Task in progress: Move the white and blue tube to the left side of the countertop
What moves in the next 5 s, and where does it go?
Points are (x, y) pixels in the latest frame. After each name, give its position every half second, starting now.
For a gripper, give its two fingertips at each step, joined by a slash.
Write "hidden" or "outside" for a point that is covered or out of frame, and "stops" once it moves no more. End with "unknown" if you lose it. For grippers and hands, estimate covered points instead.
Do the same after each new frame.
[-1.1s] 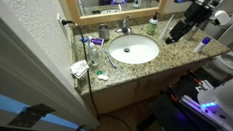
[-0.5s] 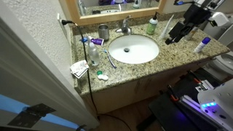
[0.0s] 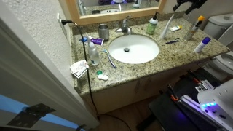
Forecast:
white electric toothbrush: (166, 29) (166, 29) (166, 29) (166, 29) (167, 29) (168, 28) (168, 20) (162, 14) (154, 8) (147, 2) (137, 7)
gripper: (186, 13)/(174, 10) (186, 12)/(174, 8) (182, 15)/(171, 10) (179, 20)/(168, 16) (177, 21)/(168, 18) (175, 21)/(172, 20) (174, 15)/(173, 15) outside outside outside outside

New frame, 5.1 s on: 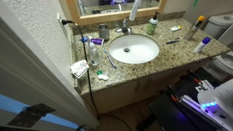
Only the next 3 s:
white electric toothbrush: (136, 7) (123, 5) (119, 15) (116, 21) (114, 25) (112, 24) (111, 25)
gripper: outside outside (122, 7)/(121, 6) (115, 9)/(115, 9) (114, 17)/(114, 17) (113, 17)/(112, 16) (114, 12)/(107, 10)

